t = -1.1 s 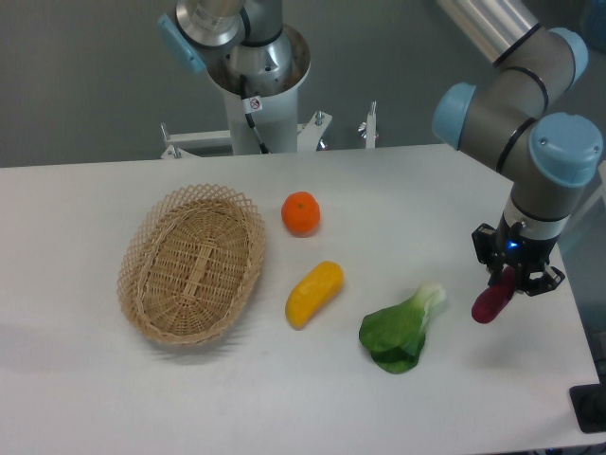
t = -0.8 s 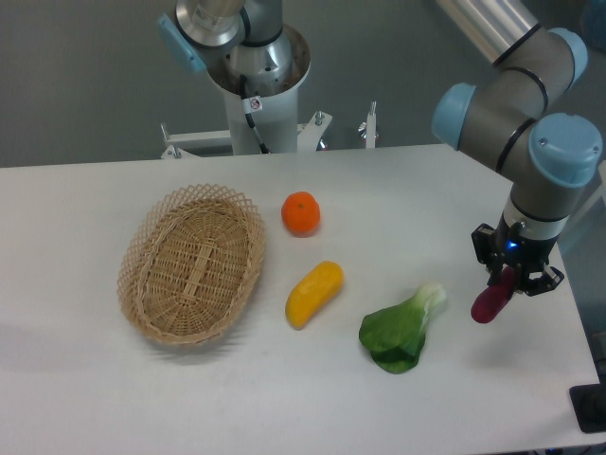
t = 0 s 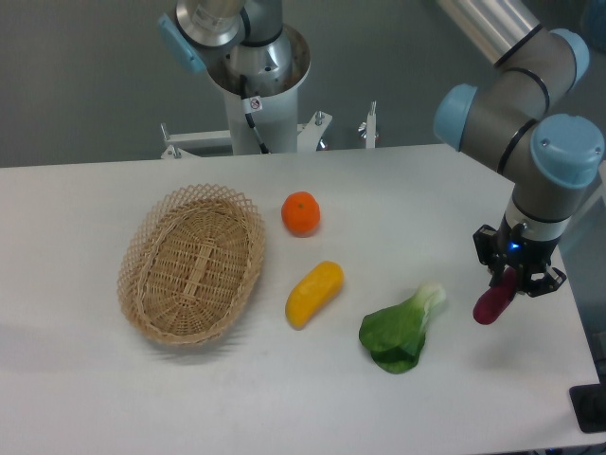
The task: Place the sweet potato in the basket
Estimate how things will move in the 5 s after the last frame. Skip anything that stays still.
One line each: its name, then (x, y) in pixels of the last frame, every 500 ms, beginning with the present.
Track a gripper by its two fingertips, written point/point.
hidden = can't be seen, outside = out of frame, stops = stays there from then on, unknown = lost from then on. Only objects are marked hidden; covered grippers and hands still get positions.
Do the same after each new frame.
purple sweet potato: (496, 296) (491, 295) (467, 305) (413, 304) (359, 303) (310, 296) (266, 281) (222, 266) (206, 260) (213, 261) (215, 260)
gripper: (516, 295)/(498, 283) (511, 294)/(493, 282) (486, 303)/(469, 291) (443, 316)/(425, 304) (388, 306)/(372, 293) (318, 293)/(306, 279) (268, 273)/(257, 259) (236, 263)/(226, 250) (221, 261)/(210, 245) (219, 260)/(207, 242) (236, 269)/(209, 233)

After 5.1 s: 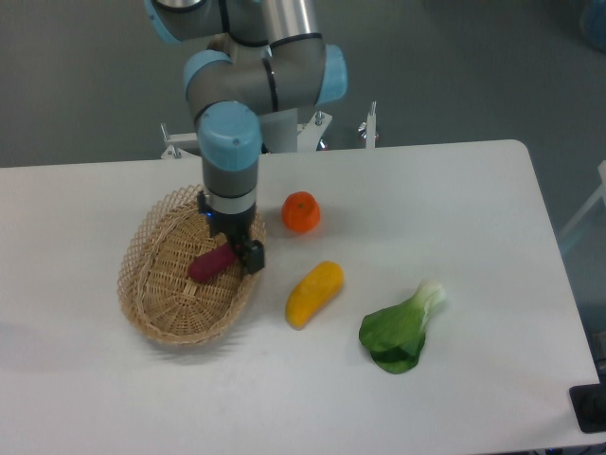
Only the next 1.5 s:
gripper: (243, 270)/(215, 234) (323, 282)/(285, 251) (389, 280)/(349, 248) (453, 278)/(411, 244)

